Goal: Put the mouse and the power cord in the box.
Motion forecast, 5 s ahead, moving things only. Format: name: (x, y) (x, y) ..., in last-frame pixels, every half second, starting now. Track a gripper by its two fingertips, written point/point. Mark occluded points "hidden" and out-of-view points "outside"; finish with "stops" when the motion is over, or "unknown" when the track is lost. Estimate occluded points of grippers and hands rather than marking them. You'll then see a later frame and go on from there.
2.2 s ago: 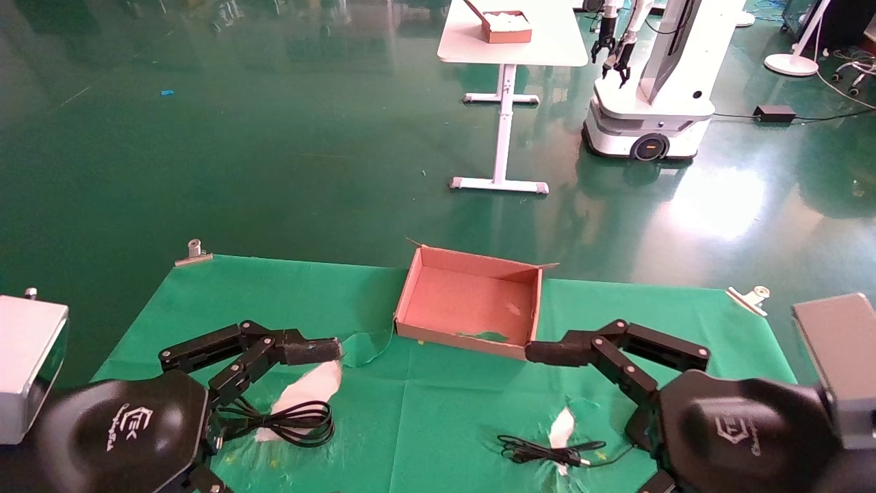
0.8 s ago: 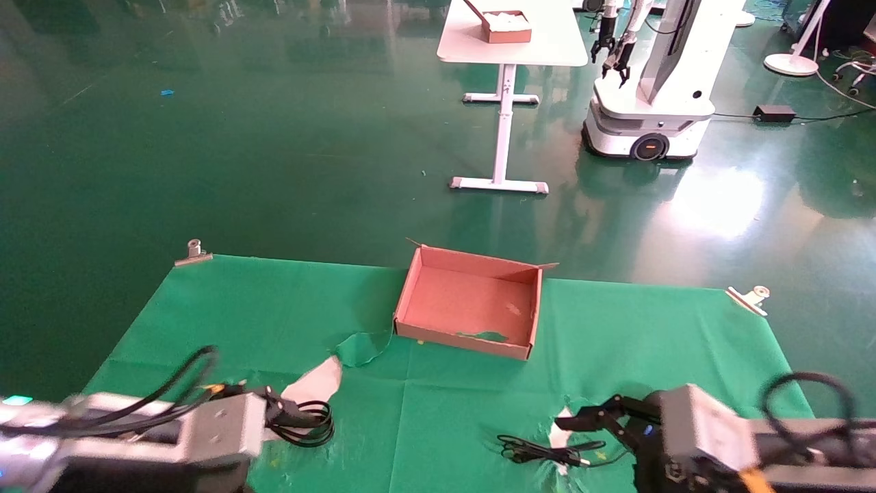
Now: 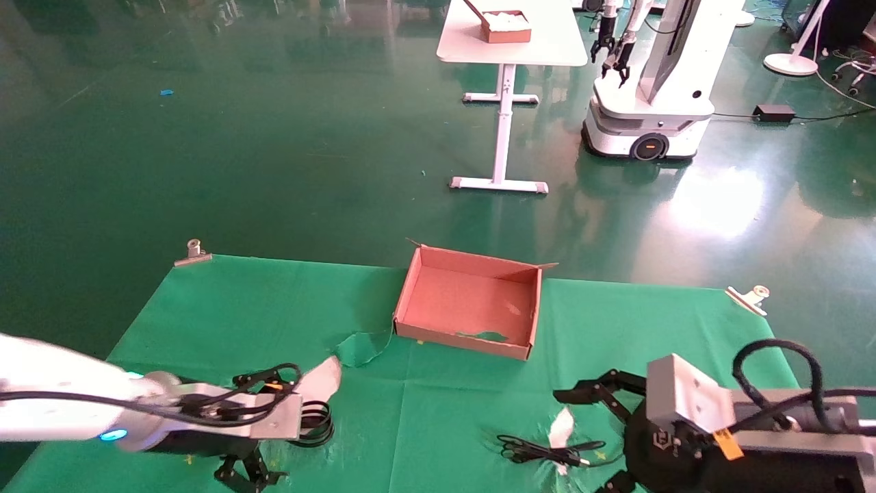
coiled black power cord: (272, 423) (272, 423) (272, 423) (272, 423) (273, 422) (274, 416) (274, 408) (274, 405) (362, 323) (415, 312) (453, 323)
black wired mouse: (609, 437) (609, 437) (609, 437) (609, 437) (609, 437) (609, 436) (609, 431) (609, 430) (641, 404) (688, 383) (738, 364)
robot's left gripper: (283, 463)/(294, 403) (276, 440)/(287, 387) (276, 437)/(287, 385) (276, 436)/(287, 385) (276, 435)/(287, 385) (280, 429)/(288, 391) (284, 418)/(287, 401) (287, 412)/(289, 404) (366, 335)/(367, 328) (448, 300)/(451, 294) (444, 315)/(447, 308)
robot's right gripper: (553, 477)/(565, 401) (571, 487)/(582, 412) (577, 481)/(577, 417) (545, 450)/(546, 394) (540, 446)/(542, 392) (539, 444)/(540, 399) (537, 433)/(538, 411) (539, 423)/(539, 417) (587, 366)/(587, 363) (669, 321)/(670, 318) (687, 314)/(688, 311)

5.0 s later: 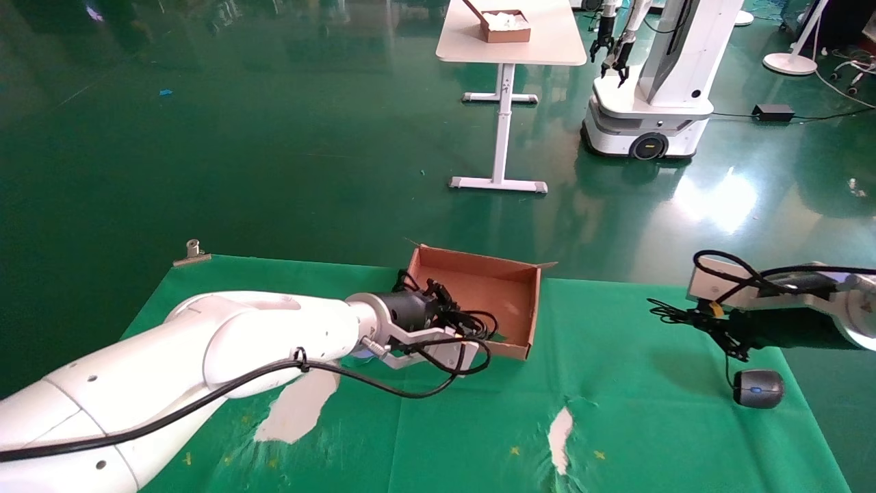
black wired mouse: (738, 364) (644, 320) (550, 276) (486, 264) (476, 290) (482, 296) stops
robot's left gripper: (444, 315)/(447, 308) (435, 312)/(443, 296) (362, 303)/(371, 268) (333, 319)/(345, 276) (332, 320)/(344, 275) (332, 320)/(344, 275) (332, 320)/(344, 275) (340, 340)/(349, 293) (378, 398)/(373, 346) (406, 418)/(391, 361) (394, 427)/(378, 352)
robot's right gripper: (687, 314)/(688, 311) (655, 294)/(656, 291) (550, 217)/(551, 214) (466, 234)/(467, 231) (477, 253)/(478, 249) (471, 267)/(476, 251) (462, 303)/(479, 269) (468, 332)/(493, 281) (493, 378)/(515, 305) (531, 463)/(539, 349) (534, 472)/(541, 353)

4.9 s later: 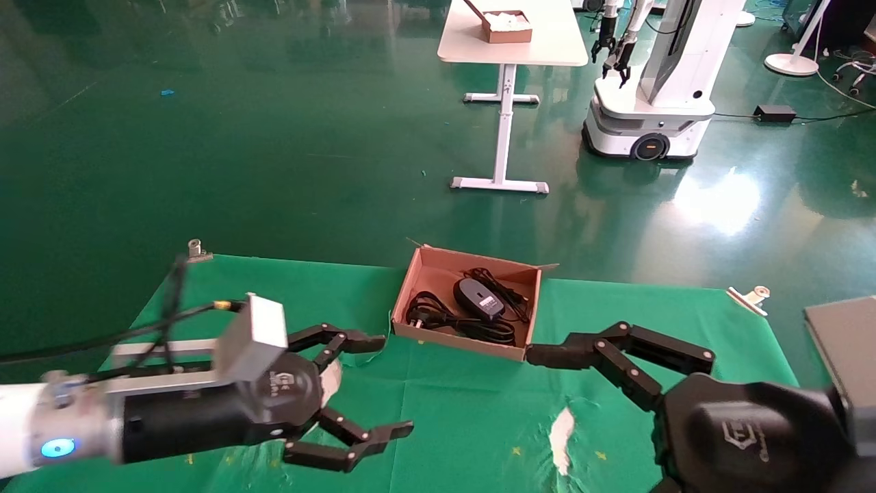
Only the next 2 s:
robot's left gripper: (401, 423)/(384, 354) (344, 473)/(339, 362) outside/(323, 372) (329, 491)/(328, 368) (331, 489)/(329, 367)

